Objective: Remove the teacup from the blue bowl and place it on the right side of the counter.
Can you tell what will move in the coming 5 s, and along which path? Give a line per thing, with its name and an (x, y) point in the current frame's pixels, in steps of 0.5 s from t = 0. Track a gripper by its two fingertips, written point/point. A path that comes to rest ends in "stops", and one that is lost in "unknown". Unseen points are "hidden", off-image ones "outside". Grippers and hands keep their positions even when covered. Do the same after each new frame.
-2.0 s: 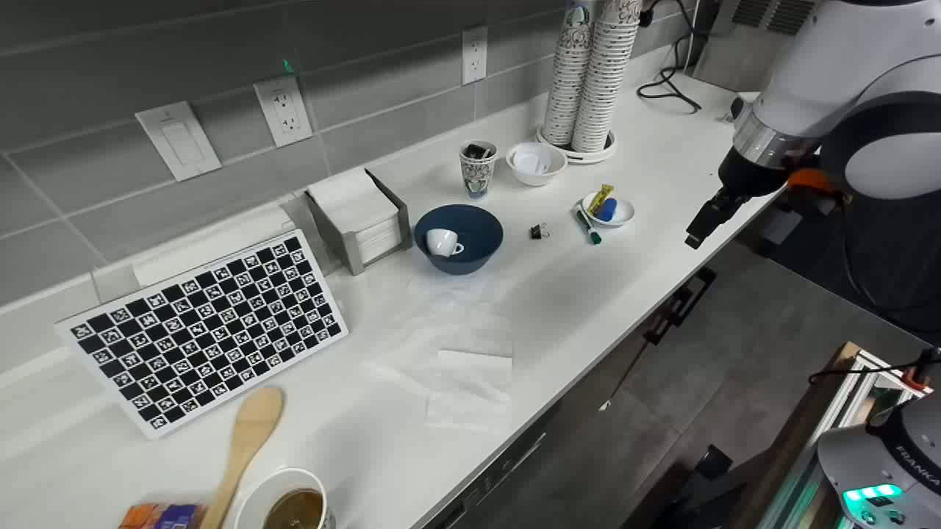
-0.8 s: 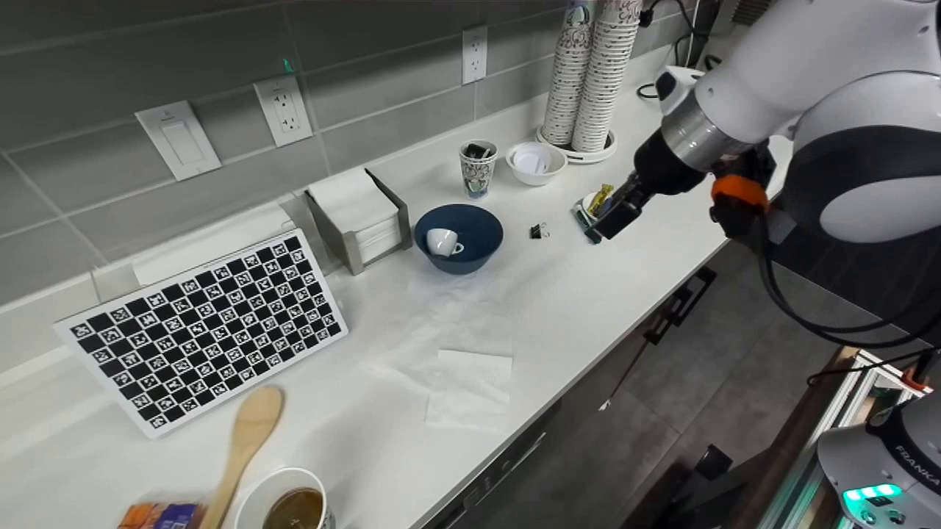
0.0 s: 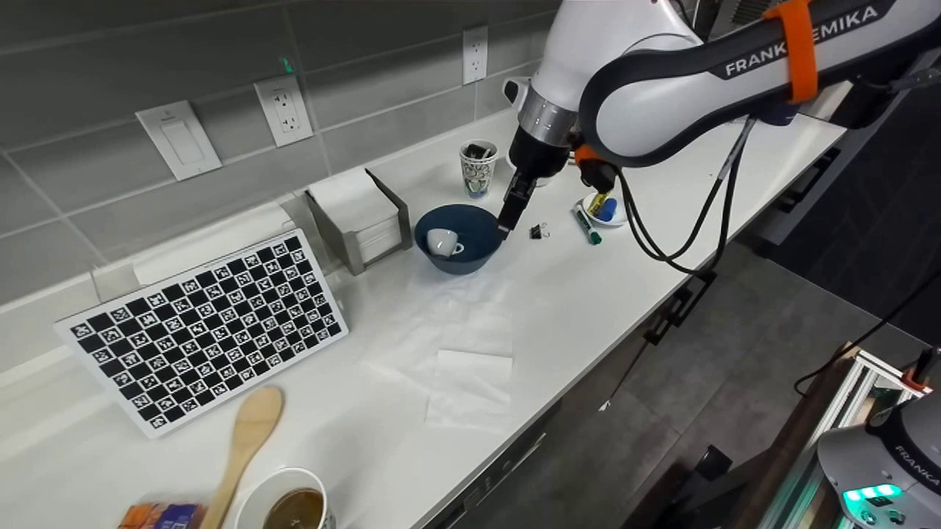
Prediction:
gripper: (514, 203)/(500, 234) (504, 210)/(490, 239) (472, 223)/(456, 248) (455, 230)/(439, 251) (448, 241)/(436, 256) (441, 236)/(438, 239) (442, 227)/(442, 227) (438, 215)/(430, 222) (465, 225)/(447, 241) (455, 234)/(436, 247) (446, 226)/(427, 240)

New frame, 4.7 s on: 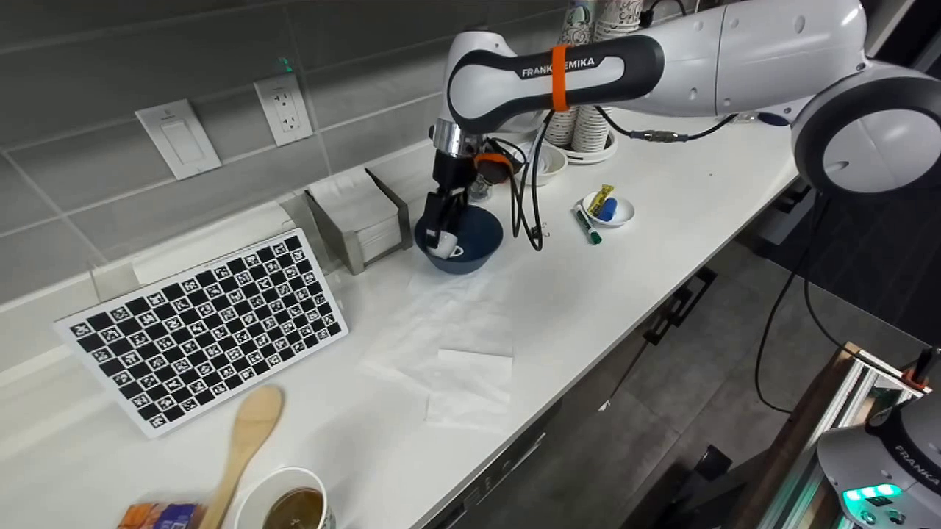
small white teacup: (443, 242) (443, 242) (443, 242) (443, 242) (443, 242) (445, 242) (447, 232) (461, 176) (498, 150) (539, 163) (573, 169)
gripper: (453, 233)/(434, 247) (442, 217)/(422, 232) (444, 218)/(424, 236) (454, 233)/(438, 248) (448, 241)/(433, 254) (442, 248)/(437, 253) (440, 241)/(437, 243) (436, 181)/(433, 184) (488, 147)/(485, 150) (539, 176)/(537, 179) (548, 185)/(545, 188)

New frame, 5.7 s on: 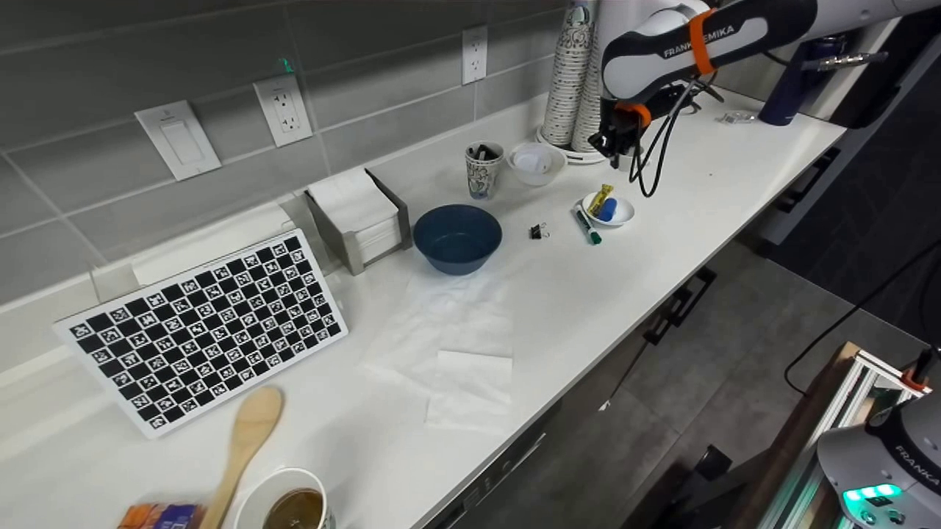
small white teacup: (623, 159) (647, 159) (671, 160) (693, 160) (696, 161) (699, 163) stops
gripper: (620, 163)/(616, 165) (635, 164)/(631, 166) (652, 168)/(648, 169) (683, 164)/(679, 164) (681, 141)/(677, 141) (687, 155)/(684, 155) (695, 163)/(691, 163) (689, 169)/(685, 168) (693, 166)/(678, 164) (720, 142)/(685, 140) (751, 115)/(710, 116)

